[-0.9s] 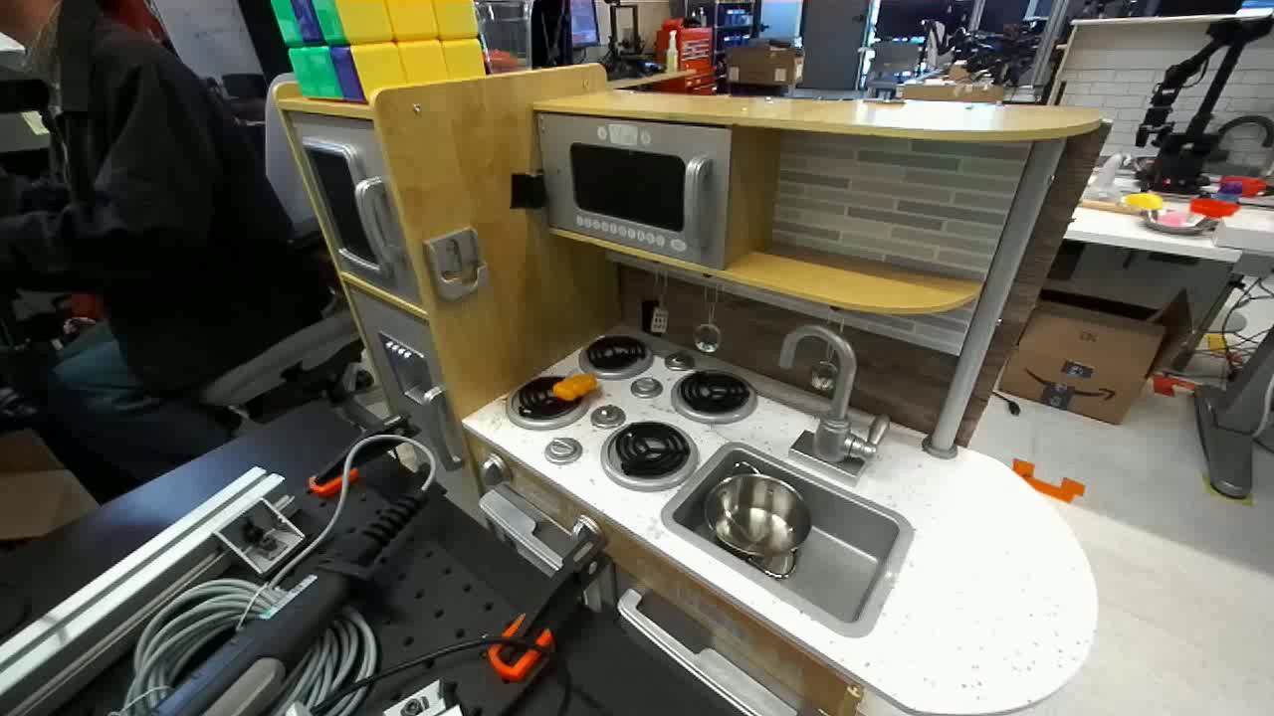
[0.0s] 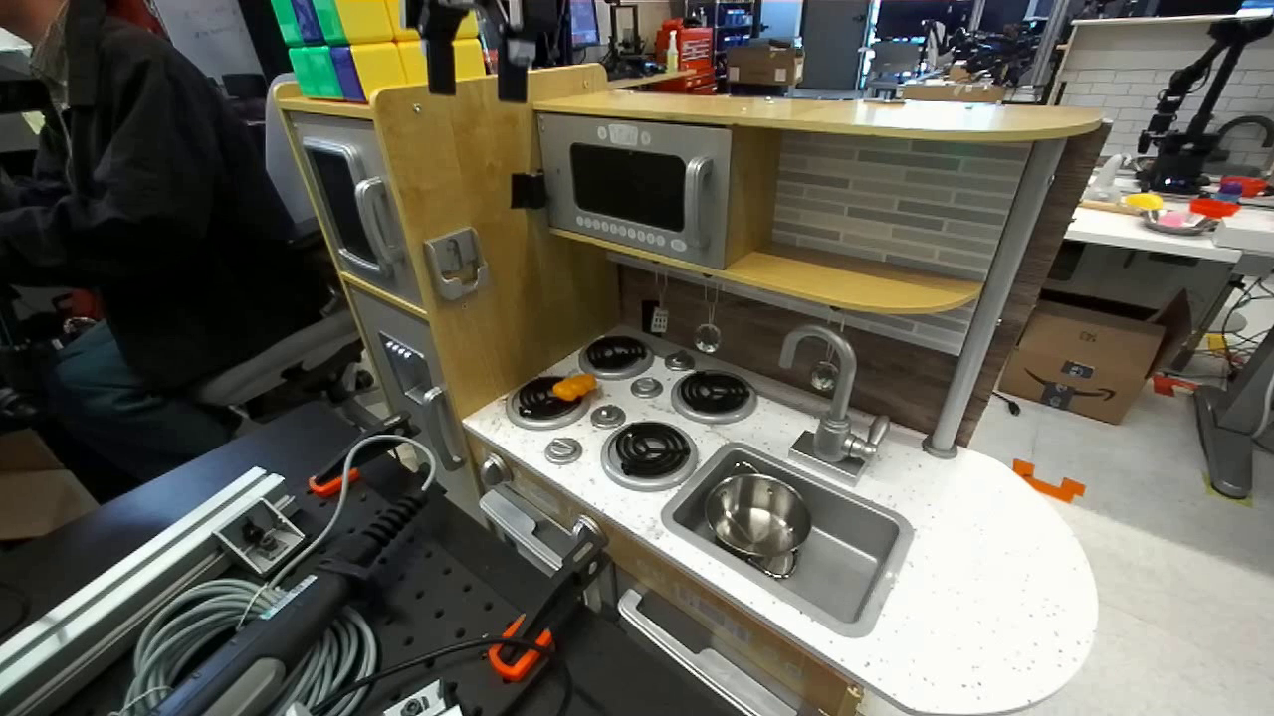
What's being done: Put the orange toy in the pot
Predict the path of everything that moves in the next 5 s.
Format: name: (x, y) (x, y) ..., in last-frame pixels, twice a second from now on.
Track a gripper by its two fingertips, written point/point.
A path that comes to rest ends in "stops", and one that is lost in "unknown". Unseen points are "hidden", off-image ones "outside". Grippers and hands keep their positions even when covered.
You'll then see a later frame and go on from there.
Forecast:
orange toy: (573, 386) (573, 386) (573, 386) (573, 386) (573, 386) (573, 386) (573, 386) (573, 386) (573, 386) (594, 396) (655, 429)
gripper: (514, 98)/(448, 93) (561, 252)/(518, 245) (582, 335)/(549, 328) (584, 339)/(551, 333) (582, 363)/(559, 340) (591, 375)/(575, 342) (588, 386)/(572, 354) (590, 400)/(574, 370) (592, 396)/(584, 382) (604, 398)/(597, 384) (684, 443)/(680, 427)

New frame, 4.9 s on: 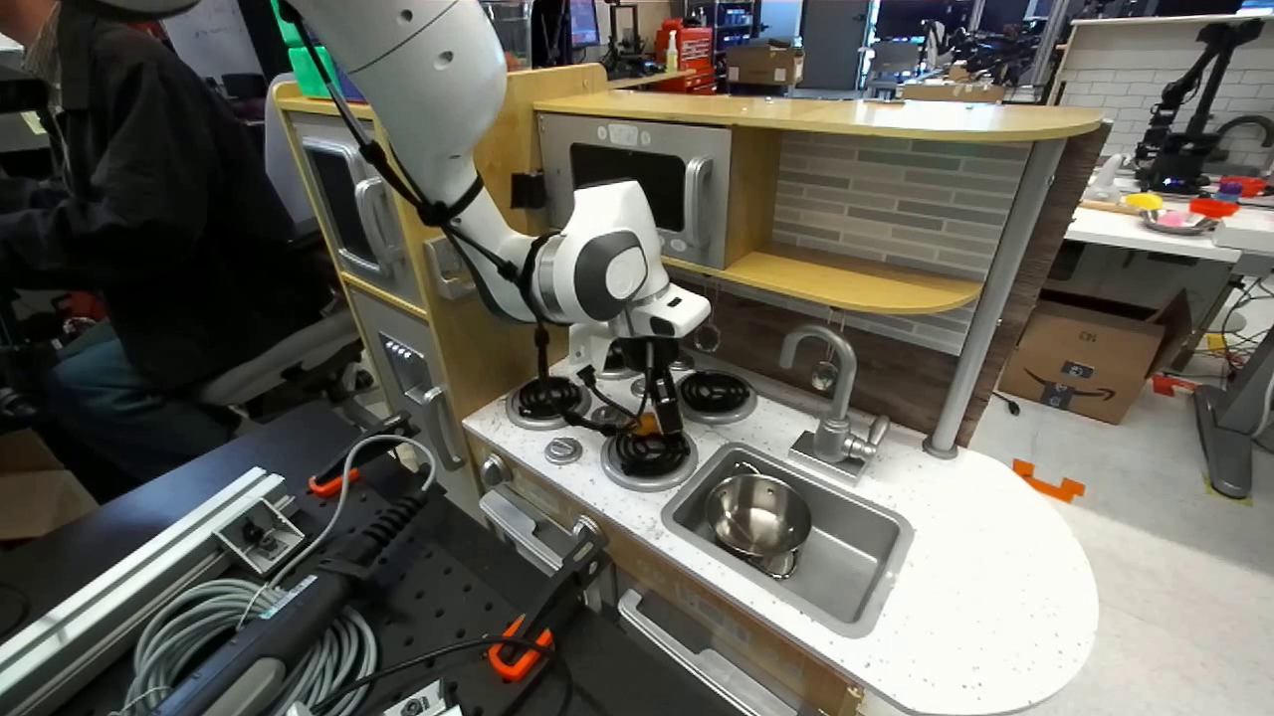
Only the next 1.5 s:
orange toy: (649, 424) (696, 473) (740, 539) (752, 545)
gripper: (676, 439)/(671, 424) (719, 492)/(721, 477) (753, 520)/(756, 506) (739, 465)/(739, 452)

